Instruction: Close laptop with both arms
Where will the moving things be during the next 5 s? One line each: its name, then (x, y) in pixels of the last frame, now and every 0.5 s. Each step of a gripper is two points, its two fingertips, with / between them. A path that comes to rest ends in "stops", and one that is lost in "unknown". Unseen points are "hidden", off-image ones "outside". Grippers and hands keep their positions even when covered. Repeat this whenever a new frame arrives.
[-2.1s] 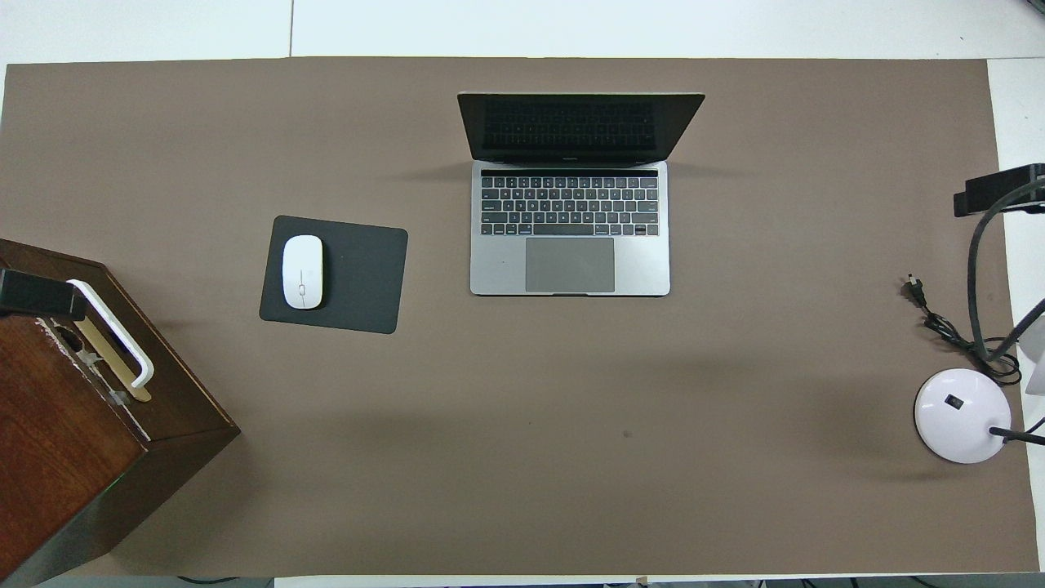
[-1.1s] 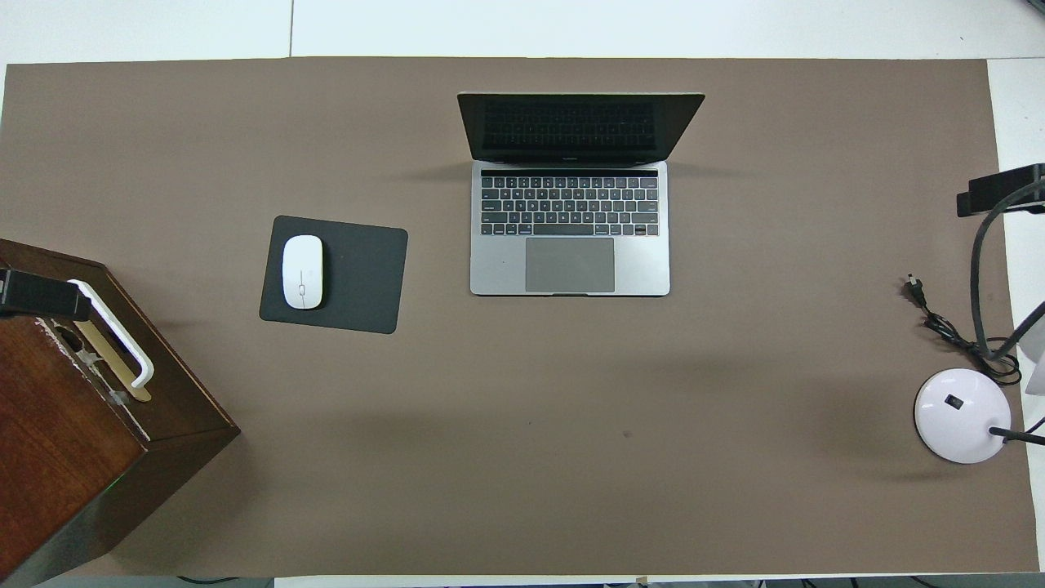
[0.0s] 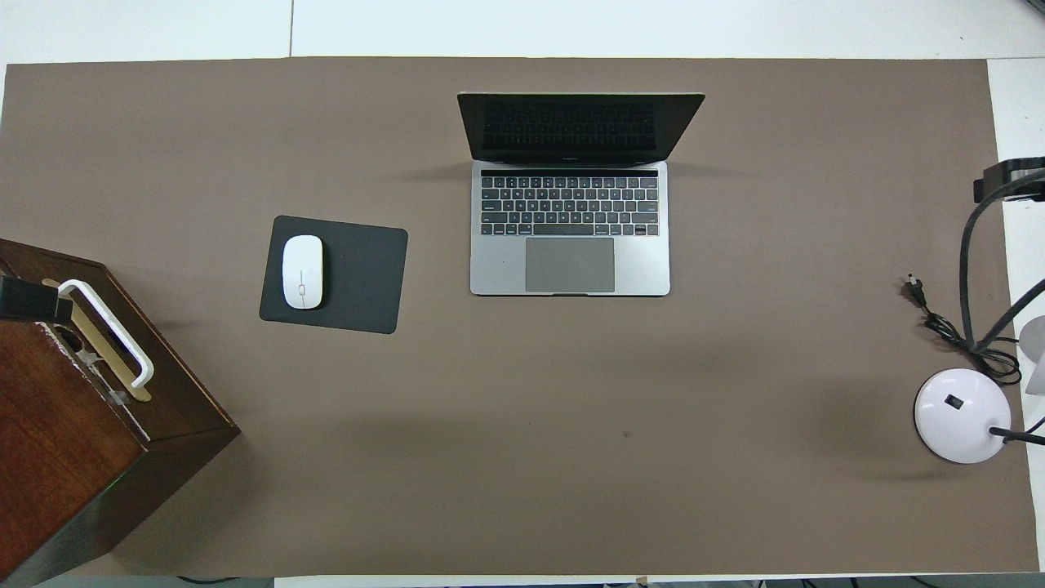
robot's left gripper: (60, 311)/outside (42, 285)/(41, 285) (65, 256)/(64, 256) (141, 236)/(141, 236) (244, 243)/(243, 243) (320, 251)/(319, 251) (400, 241)/(399, 241) (438, 243)/(438, 243) (475, 255)/(474, 255) (482, 259)/(482, 259) (482, 264)/(481, 263)
robot's right gripper: (1029, 183)/(984, 186) (1019, 136)/(1018, 136) (996, 70)/(995, 70) (886, 10)/(885, 11) (782, 6)/(781, 6) (708, 39)/(708, 39) (670, 70)/(670, 70) (666, 57)/(665, 57) (658, 38)/(658, 38) (625, 44)/(624, 44) (607, 30)/(606, 30)

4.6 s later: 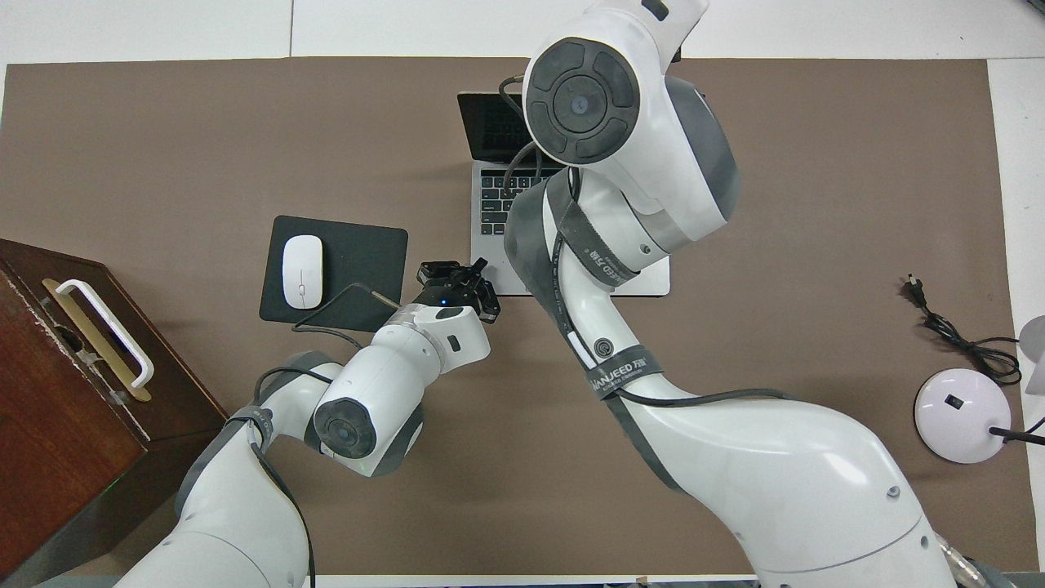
silver laptop: (575, 193) (575, 193) (575, 193) (575, 193) (575, 193) (575, 196) (573, 213) (573, 224) stops
robot's right gripper: (622, 39)/(621, 40) (600, 29)/(600, 29) (596, 21)/(595, 21) (600, 21)/(600, 21) (591, 33)/(591, 33) (580, 69)/(579, 69) (570, 121)/(569, 121) (561, 157)/(560, 157) (568, 192)/(568, 192) (562, 203)/(561, 203) (560, 204)/(560, 204)

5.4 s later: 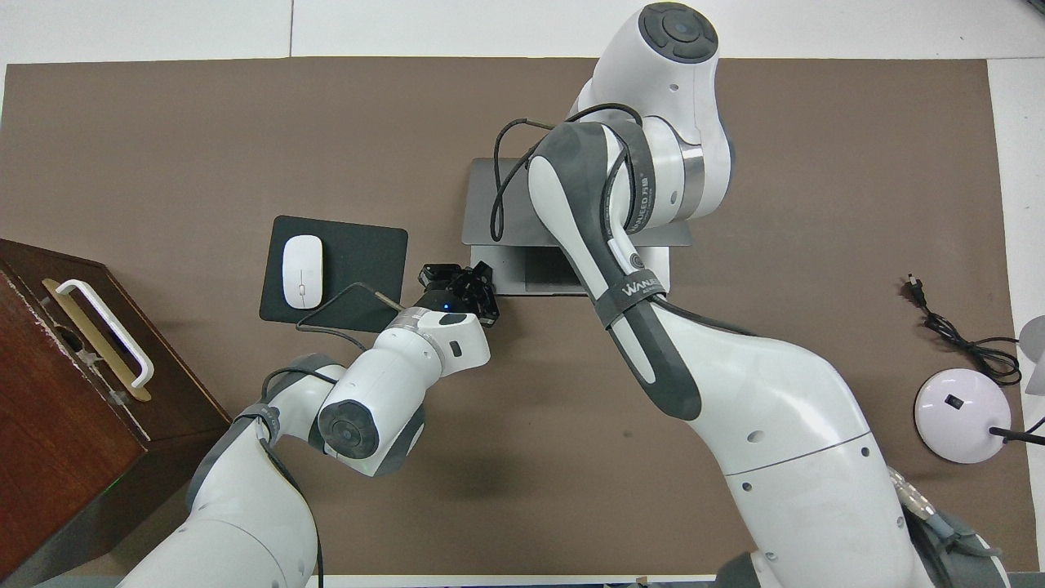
robot's left gripper: (482, 264)/(482, 264) (482, 264)/(482, 264) (482, 264)/(482, 264) (482, 264)/(482, 264) (482, 264)/(482, 264) (482, 264)/(482, 264) (482, 264)/(482, 264) (479, 264)/(479, 264) (457, 265)/(456, 265) (417, 272)/(417, 272) (320, 267)/(319, 267)
robot's right gripper: (556, 196)/(556, 196) (539, 198)/(538, 198) (536, 192)/(535, 192) (535, 194)/(534, 194) (550, 192)/(549, 192) (674, 144)/(674, 144) (864, 91)/(853, 93) outside/(1006, 85) outside/(969, 145) outside/(982, 175) outside/(998, 172)

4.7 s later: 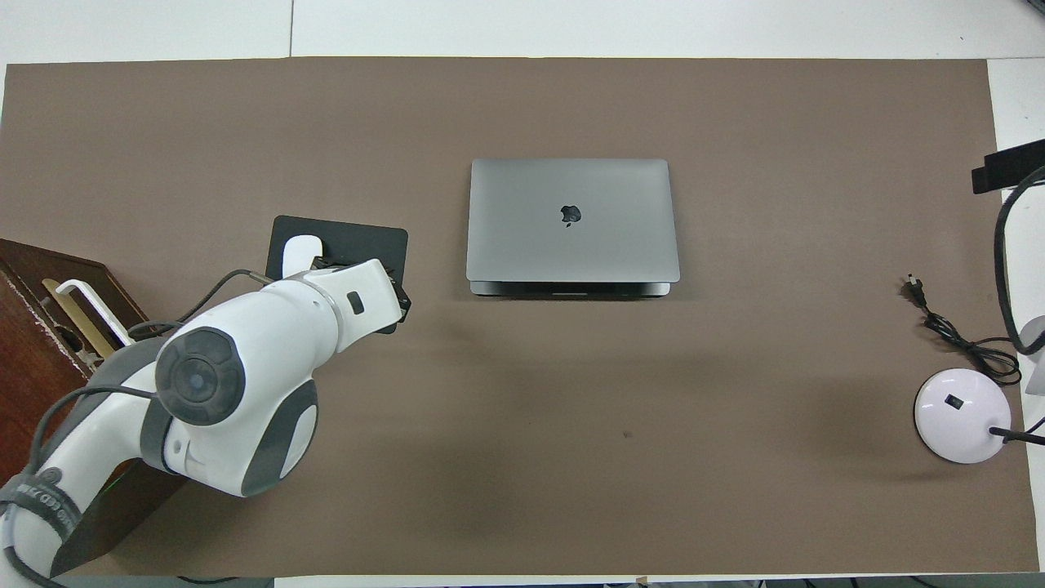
robot's left gripper: (389, 271)/(389, 271) (261, 267)/(260, 267) (117, 262)/(116, 262) (73, 281)/(10, 269) (107, 277)/(41, 267) (98, 266)/(33, 259) (93, 272)/(25, 271) (88, 273)/(21, 272) (85, 277)/(16, 277) (97, 276)/(8, 275) (103, 275)/(12, 274)
robot's right gripper: outside/(985, 175) outside/(1000, 172) outside/(1016, 179) outside/(1014, 180) outside/(1006, 187) outside/(1004, 192) outside/(964, 194) (1040, 192)/(947, 199) stops

